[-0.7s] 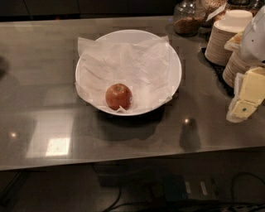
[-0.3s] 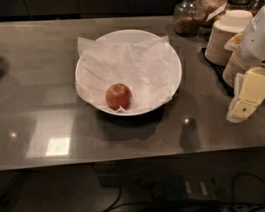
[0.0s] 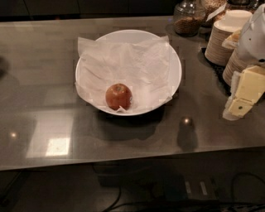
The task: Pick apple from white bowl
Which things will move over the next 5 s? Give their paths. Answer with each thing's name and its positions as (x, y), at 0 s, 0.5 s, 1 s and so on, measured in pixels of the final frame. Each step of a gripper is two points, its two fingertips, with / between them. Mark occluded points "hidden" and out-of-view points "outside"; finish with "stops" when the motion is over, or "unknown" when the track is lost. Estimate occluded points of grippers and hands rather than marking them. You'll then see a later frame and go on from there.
robot gripper: (229, 117)/(224, 44) (193, 103)/(187, 38) (171, 96)/(162, 34) (157, 96)/(147, 34) (144, 99)/(136, 40) (129, 95)/(124, 53) (115, 91)/(112, 66) (119, 95)/(117, 70) (118, 99)/(117, 75) (116, 104)/(115, 81) (116, 110)/(116, 86)

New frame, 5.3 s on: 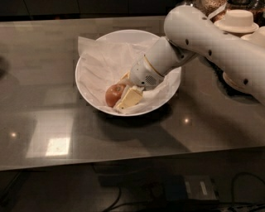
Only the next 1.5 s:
red apple: (118, 96) (118, 96) (116, 94) (115, 86)
robot gripper: (116, 109)/(116, 88) (115, 109)/(115, 87) (113, 108)/(113, 85) (112, 99)/(112, 76)

